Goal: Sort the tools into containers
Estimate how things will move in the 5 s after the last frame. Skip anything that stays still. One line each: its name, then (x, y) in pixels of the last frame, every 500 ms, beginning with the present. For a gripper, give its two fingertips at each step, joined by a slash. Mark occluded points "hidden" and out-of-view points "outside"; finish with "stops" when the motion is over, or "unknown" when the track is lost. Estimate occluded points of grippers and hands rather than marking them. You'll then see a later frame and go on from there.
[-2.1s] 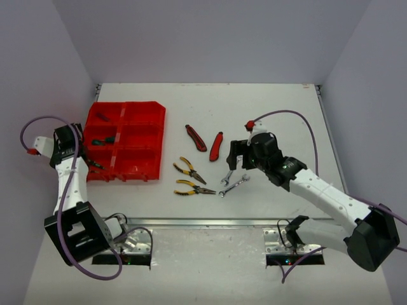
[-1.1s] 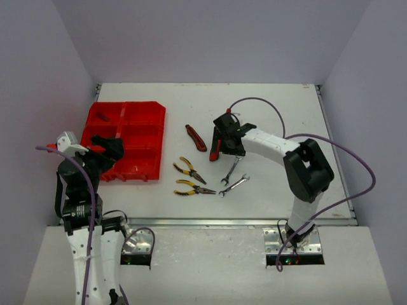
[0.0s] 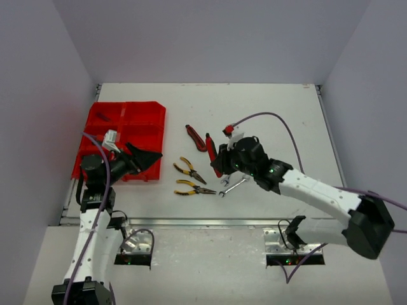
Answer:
red utility knife: (213, 156) (197, 171) (195, 169) (125, 110) (133, 108) (138, 113) (140, 116) stops
red and black utility knife: (196, 138) (196, 138) (196, 138) (196, 138) (196, 138) (196, 138) (196, 138) (196, 138) (195, 138) (193, 139) (190, 145)
robot's left gripper: (151, 156)/(161, 155) (190, 159)/(193, 165) (194, 157)/(195, 158) (117, 103)/(118, 101) (122, 97)/(124, 95) (132, 105)/(141, 97) (121, 101)/(137, 85) (127, 136)/(145, 129) (129, 151)/(149, 147) (165, 160)/(175, 155) (185, 145)/(190, 144)
robot's right gripper: (212, 163)/(215, 162) (198, 180)/(199, 178) (195, 182)/(197, 175) (223, 168)/(240, 161) (228, 184)/(244, 174) (227, 187)/(243, 178) (223, 184)/(241, 177) (191, 146)/(208, 140) (198, 145)/(203, 143) (197, 142)/(202, 138) (194, 158)/(199, 155)

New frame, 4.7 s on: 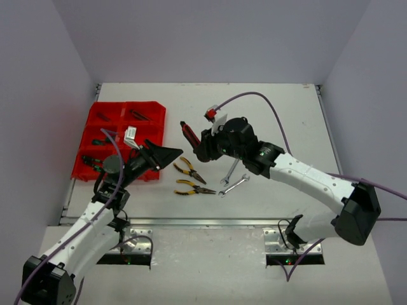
red and black utility knife: (193, 139) (189, 148) (166, 125) (147, 106) (144, 110) (142, 114) stops
yellow-handled pliers: (189, 170) (189, 170) (189, 170) (189, 170) (189, 170) (189, 170) (189, 170) (189, 170) (189, 171) (193, 167) (193, 160)
robot's left gripper: (175, 152)/(183, 152) (186, 146)/(191, 144) (184, 127)/(186, 126) (137, 92)/(139, 91) (127, 105)/(137, 97) (105, 88)/(123, 72) (123, 144)/(144, 141) (128, 146)/(149, 145) (130, 146)/(151, 146) (130, 146)/(151, 146) (160, 166)/(173, 161)
robot's right gripper: (195, 150)/(200, 146) (192, 159)/(196, 155) (189, 163)/(206, 151) (218, 174)/(237, 165) (224, 177)/(244, 168) (220, 180)/(240, 172) (209, 177)/(225, 168) (197, 177)/(204, 171) (195, 176)/(197, 174) (201, 174)/(202, 173) (201, 166)/(202, 165)

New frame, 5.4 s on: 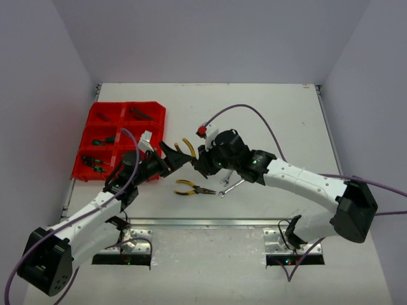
yellow-handled pliers: (191, 156) (189, 156) (160, 128) (135, 130) (134, 136) stops
yellow-handled pliers: (193, 188) (193, 188) (193, 188) (193, 188) (193, 188) (193, 188) (193, 188) (193, 188) (194, 188) (196, 175) (192, 172)
robot's left gripper: (182, 162)/(191, 157) (192, 151)/(193, 150) (160, 122)/(161, 122) (127, 122)/(128, 121) (124, 131)/(137, 116) (103, 115)/(120, 99) (112, 146)/(134, 140) (118, 148)/(140, 144) (120, 147)/(141, 144) (153, 167)/(166, 163) (170, 162)/(177, 161)
robot's right gripper: (196, 166)/(198, 165) (195, 167)/(197, 166) (205, 167)/(225, 156) (223, 174)/(242, 164) (224, 177)/(243, 166) (203, 190)/(215, 176) (200, 197)/(204, 189) (199, 191)/(200, 188) (200, 190)/(201, 188) (203, 180)/(204, 178) (193, 179)/(195, 177)

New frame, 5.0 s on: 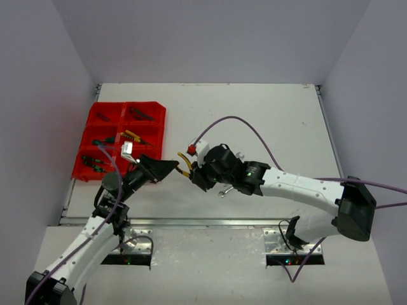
yellow-handled pliers: (192, 172) (189, 174) (176, 158) (145, 132) (134, 133) (137, 136) stops
robot's left gripper: (172, 162)/(178, 162) (182, 162)/(182, 161) (173, 141)/(174, 141) (129, 122)/(130, 121) (119, 120)/(121, 117) (104, 114)/(120, 97) (110, 135)/(132, 129) (120, 147)/(142, 145) stops
robot's right gripper: (193, 179)/(195, 177) (191, 183)/(193, 181) (188, 181)/(204, 166) (217, 183)/(235, 169) (224, 187)/(242, 173) (222, 185)/(242, 175) (228, 170)/(247, 175) (237, 177)/(248, 184) (231, 179)/(239, 186) (234, 182)/(240, 188) (234, 187)/(234, 187)

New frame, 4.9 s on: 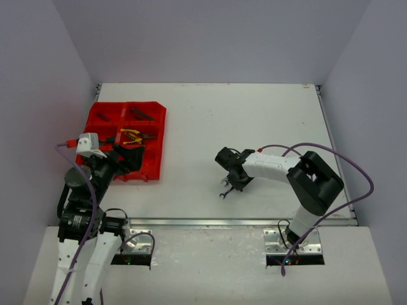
silver wrench: (234, 187) (232, 189) (221, 183) (210, 178) (197, 175) (190, 171) (176, 165) (132, 151) (134, 160) (135, 163) (135, 163)
robot's left gripper: (121, 148)/(143, 147) (122, 148)/(143, 146) (125, 148)/(146, 147) (164, 163)/(175, 164) (182, 164)/(189, 165) (191, 162)/(191, 162) (164, 142)/(164, 142) (117, 143)/(117, 143) (115, 158)/(124, 143) (103, 136)/(121, 123) (110, 148)/(131, 142)
robot's right gripper: (235, 187)/(235, 187) (234, 188)/(234, 188) (232, 186)/(232, 186) (210, 175)/(210, 175) (196, 173)/(196, 173) (189, 175)/(189, 175) (194, 171)/(214, 163) (224, 172)/(245, 167) (225, 172)/(247, 169) (224, 161)/(245, 167) (227, 162)/(243, 169)

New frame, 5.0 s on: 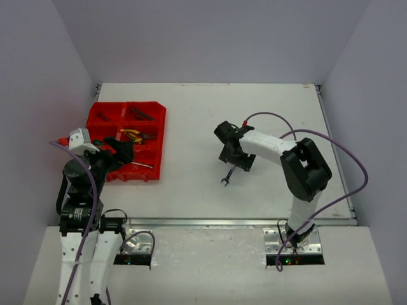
silver wrench: (232, 169) (232, 169) (231, 170) (233, 168) (207, 170) (198, 172) (174, 168) (149, 164) (133, 162) stops
robot's left gripper: (109, 148)/(131, 142) (111, 148)/(133, 143) (114, 147)/(135, 143) (150, 158)/(163, 154) (185, 161)/(195, 159) (200, 156)/(200, 156) (151, 136)/(151, 136) (116, 142)/(116, 142) (111, 150)/(126, 133) (101, 137)/(124, 127) (96, 156)/(121, 148)
robot's right gripper: (228, 162)/(244, 169) (228, 167)/(234, 170) (232, 170)/(232, 170) (232, 168)/(232, 168) (207, 170)/(207, 170) (198, 172)/(198, 172) (209, 170)/(229, 166) (223, 173)/(243, 170) (224, 171)/(245, 168) (234, 166)/(257, 162) (268, 161)/(295, 156)

